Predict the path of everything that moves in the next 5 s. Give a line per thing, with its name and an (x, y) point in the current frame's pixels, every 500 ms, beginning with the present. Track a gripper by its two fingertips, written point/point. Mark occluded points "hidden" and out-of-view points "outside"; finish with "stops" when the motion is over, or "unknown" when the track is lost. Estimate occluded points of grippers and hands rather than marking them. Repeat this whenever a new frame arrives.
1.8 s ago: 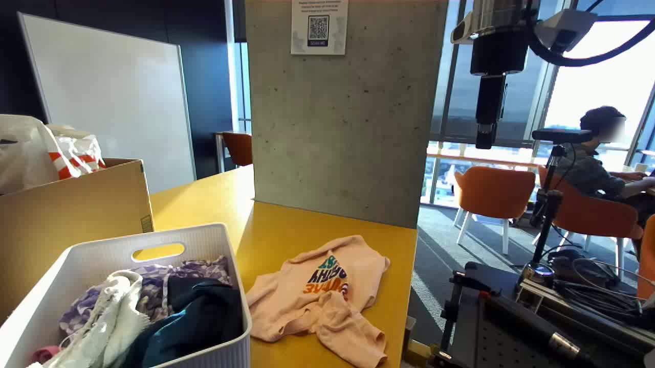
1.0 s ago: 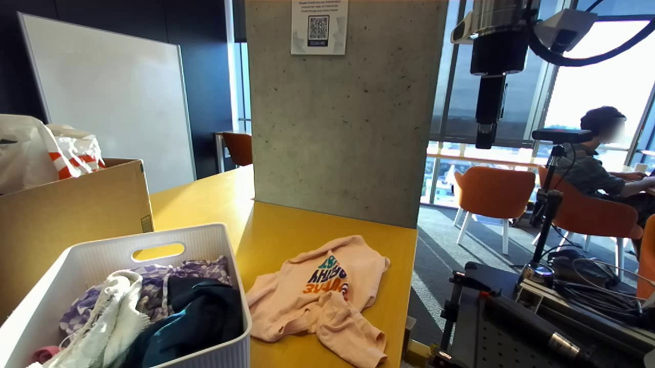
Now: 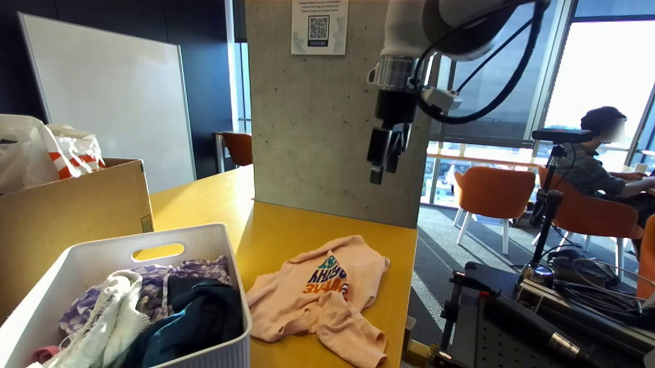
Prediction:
gripper: (391, 171)/(377, 182) (346, 224)/(331, 240) (343, 229)/(327, 246) (353, 249)/(335, 271) (376, 285)/(356, 313) (360, 296)/(339, 324) (345, 327)/(323, 358) (343, 352)/outside outside outside (333, 340)/(333, 340)

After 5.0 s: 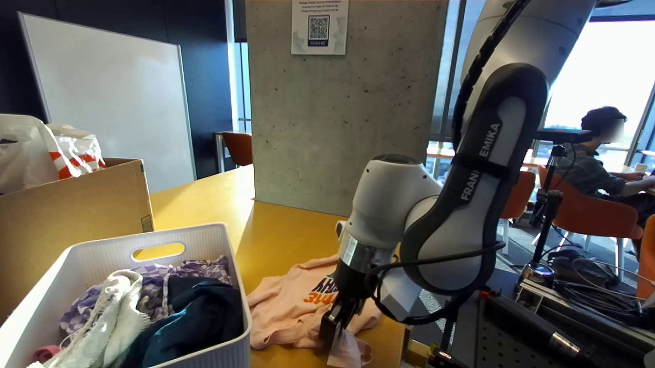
pink printed sweatshirt: (323, 305) (325, 301) (330, 288) stops
gripper: (333, 340)/(333, 340) (347, 284)/(347, 284) (370, 237)/(370, 237) (385, 232)/(385, 232) (385, 262)/(385, 262) (389, 259)/(378, 264) (372, 221)/(348, 228) (345, 227)/(328, 244) (317, 236)/(308, 261) (281, 240)/(274, 266) (266, 265)/(260, 292)

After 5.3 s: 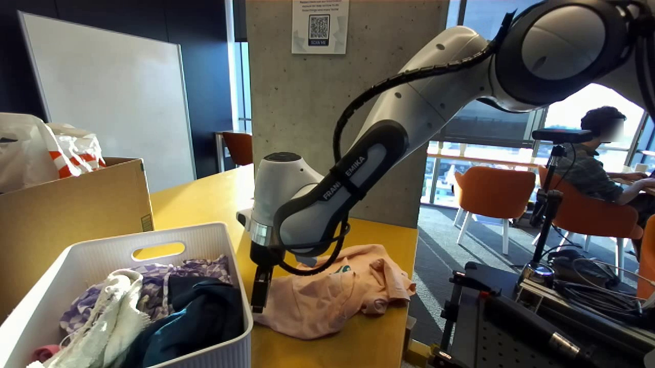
pink printed sweatshirt: (334, 291) (333, 291) (333, 290) (337, 288) (344, 282) (359, 281) (374, 280) (376, 282) stops
gripper: (264, 282)/(258, 309) (258, 293)/(252, 316) (254, 303)/(253, 310) (268, 298)/(268, 298) (277, 253)/(277, 253) (349, 251)/(349, 251) (400, 247)/(400, 247) (408, 251)/(401, 259) (418, 221)/(399, 234) (408, 212)/(384, 214) (391, 215)/(367, 213)

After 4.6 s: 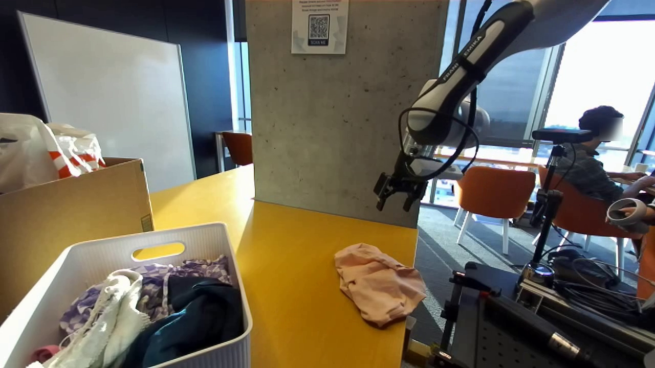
pink printed sweatshirt: (379, 284) (379, 284) (379, 284) (379, 284) (378, 281) (376, 269) (372, 263) (373, 270) (378, 278) stops
gripper: (404, 210)/(380, 210) (388, 220)/(364, 218) (380, 244)/(356, 243) (375, 256)/(353, 257) (364, 257)/(354, 257) (362, 232)/(361, 232) (360, 217)/(359, 217) (385, 252)/(384, 253) (403, 259)/(401, 259) (402, 263)/(389, 269) (422, 258)/(393, 271)

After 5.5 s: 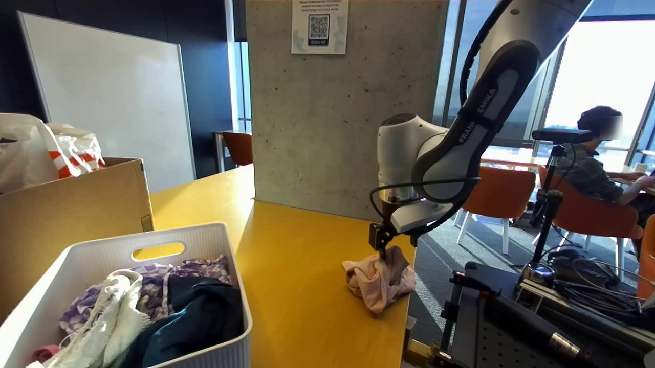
pink printed sweatshirt: (380, 281) (377, 285) (373, 286) (368, 285) (362, 266) (344, 204) (274, 152) (212, 173) (197, 229) (188, 257) (188, 262)
gripper: (411, 245)/(383, 256) (396, 270)/(369, 281) (390, 278)/(362, 287) (377, 282)/(362, 286) (366, 261)/(366, 261) (349, 193)/(349, 193) (283, 137)/(283, 137) (220, 157)/(220, 157) (209, 210)/(209, 210) (192, 235)/(190, 236) (193, 221)/(171, 235)

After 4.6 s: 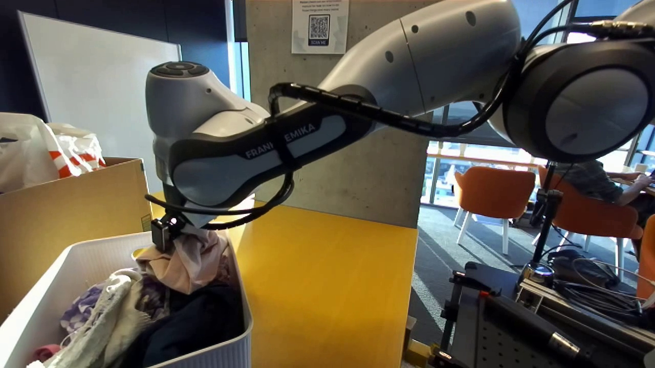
gripper: (194, 235)/(189, 238) (192, 220)/(165, 237) (173, 240)/(126, 274) (174, 267)/(113, 313) (253, 254)/(217, 286) (260, 257)/(229, 292) (250, 256)/(221, 297) (235, 251)/(215, 294) (210, 271)/(197, 318) (199, 299)/(192, 348) (197, 316)/(194, 336)

